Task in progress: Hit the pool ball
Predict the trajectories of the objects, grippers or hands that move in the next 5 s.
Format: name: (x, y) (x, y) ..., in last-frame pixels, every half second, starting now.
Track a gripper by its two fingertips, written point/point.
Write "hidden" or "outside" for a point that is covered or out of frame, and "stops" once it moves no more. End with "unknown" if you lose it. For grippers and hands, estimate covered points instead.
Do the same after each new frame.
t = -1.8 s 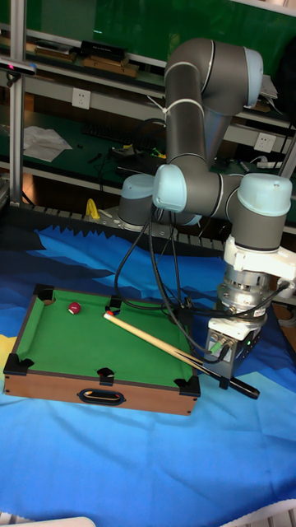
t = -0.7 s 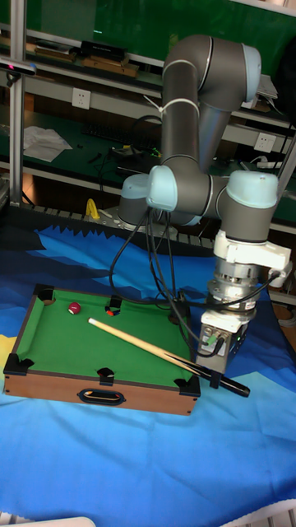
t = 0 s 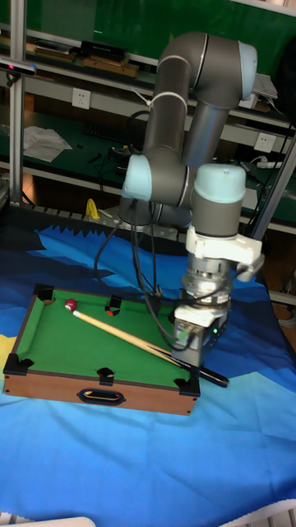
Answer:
wooden pool cue with black handle: (151, 348) (147, 345) (143, 342) (145, 341) (157, 344) (176, 349) (184, 353) (169, 351) (158, 351) (159, 357) (160, 354)
dark red pool ball: (71, 305) (68, 304) (65, 304) (61, 304) (58, 304) (56, 304) (55, 303) (54, 301) (53, 299) (56, 300) (59, 299)
miniature pool table: (106, 351) (106, 351) (106, 351) (106, 351) (106, 351) (106, 351) (105, 350) (103, 347) (102, 345) (104, 347) (106, 345)
robot gripper: (193, 376)/(198, 369) (187, 375)/(194, 367) (182, 373)/(189, 365) (183, 373)/(191, 365) (193, 375)/(201, 367) (209, 381)/(219, 373) (214, 386)/(225, 378) (194, 384)/(206, 377) (178, 384)/(191, 378) (180, 393)/(194, 388) (179, 389)/(194, 384)

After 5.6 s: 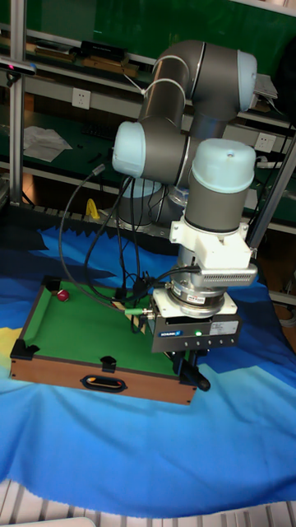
wooden pool cue with black handle: (160, 344) (158, 341) (156, 339) (156, 337) (156, 335) stops
dark red pool ball: (63, 295) (64, 292) (65, 288) stops
miniature pool table: (110, 340) (110, 336) (110, 332) stops
blue patterned tablecloth: (145, 367) (145, 364) (146, 361) stops
robot gripper: (177, 373)/(192, 370) (174, 371)/(189, 368) (170, 369)/(186, 367) (170, 366)/(188, 365) (171, 363)/(190, 362) (167, 363)/(196, 359) (163, 362)/(202, 356) (157, 358)/(203, 351) (156, 361)/(203, 353) (157, 370)/(202, 358) (155, 373)/(200, 359)

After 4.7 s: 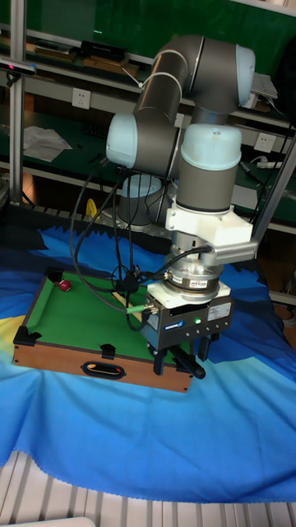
wooden pool cue with black handle: (158, 334) (158, 334) (158, 334) (158, 334) (158, 334) (158, 334) (161, 333) (165, 332) (167, 331) (173, 337) (161, 344)
robot gripper: (158, 374)/(202, 360) (153, 372)/(198, 358) (148, 371)/(194, 356) (148, 369)/(191, 355) (152, 367)/(188, 357) (157, 365)/(185, 358) (164, 364)/(188, 357) (172, 362)/(190, 356) (179, 361)/(192, 355) (180, 367)/(193, 363) (162, 375)/(176, 373)

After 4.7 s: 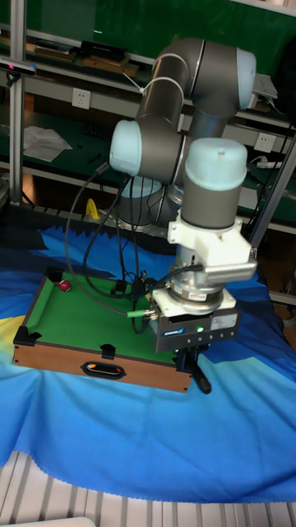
wooden pool cue with black handle: (175, 339) (152, 347) (140, 348) (137, 346) (134, 345) (134, 343) (134, 341) (134, 340) (132, 340) stops
robot gripper: (180, 370)/(194, 366) (150, 378)/(164, 377) (134, 379)/(149, 380) (128, 376)/(142, 377) (123, 373)/(137, 375) (124, 371)/(138, 373) (124, 369)/(138, 371) (124, 368)/(139, 370) (120, 369)/(142, 371) (115, 368)/(145, 369) (107, 360)/(152, 358)

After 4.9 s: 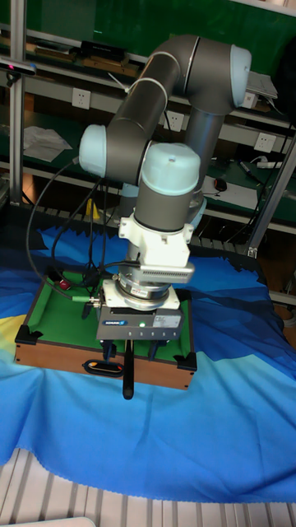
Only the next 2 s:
robot gripper: (106, 360)/(151, 360) (112, 358)/(158, 352) (119, 356)/(164, 345) (121, 358)/(164, 344) (123, 360)/(164, 344)

